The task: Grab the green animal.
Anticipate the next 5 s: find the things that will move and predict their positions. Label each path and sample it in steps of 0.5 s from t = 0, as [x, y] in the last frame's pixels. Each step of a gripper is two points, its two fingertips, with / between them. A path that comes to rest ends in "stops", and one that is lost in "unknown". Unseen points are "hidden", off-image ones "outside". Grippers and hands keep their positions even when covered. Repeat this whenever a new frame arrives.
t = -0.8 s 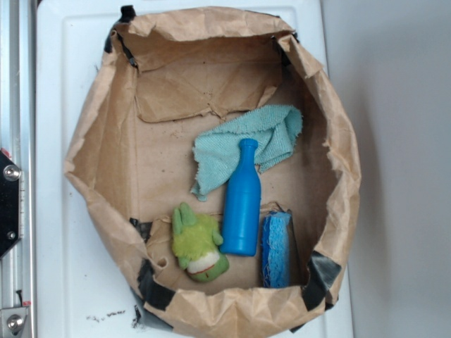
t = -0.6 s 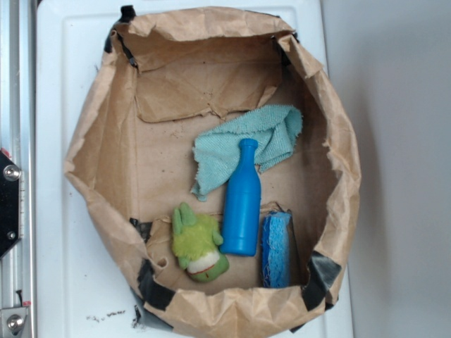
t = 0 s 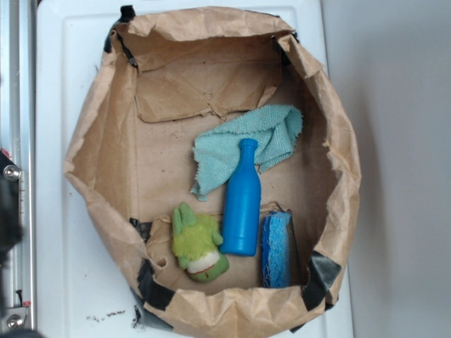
robot's right gripper: outside [115, 192]/[112, 298] [249, 157]/[242, 247] [241, 167]/[225, 242] [187, 174]/[166, 243] [186, 173]/[166, 242] [204, 177]/[181, 244] [226, 197]/[193, 256] [228, 213]/[192, 269] [208, 220]/[171, 273] [197, 215]/[159, 272]

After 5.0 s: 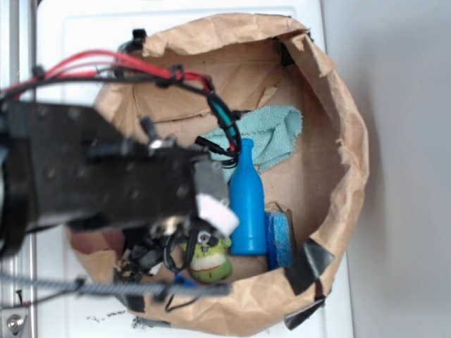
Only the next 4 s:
green plush animal: [206, 244] [206, 244] [206, 244] [206, 244] hidden hidden hidden hidden [254, 146]
blue plastic bottle: [247, 203] [247, 203] [247, 203] [250, 203] [257, 204] [254, 204] [251, 205] [249, 204] [241, 202]
blue sponge: [280, 249] [280, 249] [280, 249] [283, 250] [286, 251] [282, 251] [279, 252] [276, 253] [268, 253]
robot's right gripper: [197, 215]/[159, 272] [211, 193]/[174, 253] [231, 202]/[197, 262] [260, 209]/[228, 270] [272, 225]/[238, 284] [241, 226]/[206, 277] [238, 236]/[215, 269] [243, 227]/[225, 257] [271, 111]/[267, 153]

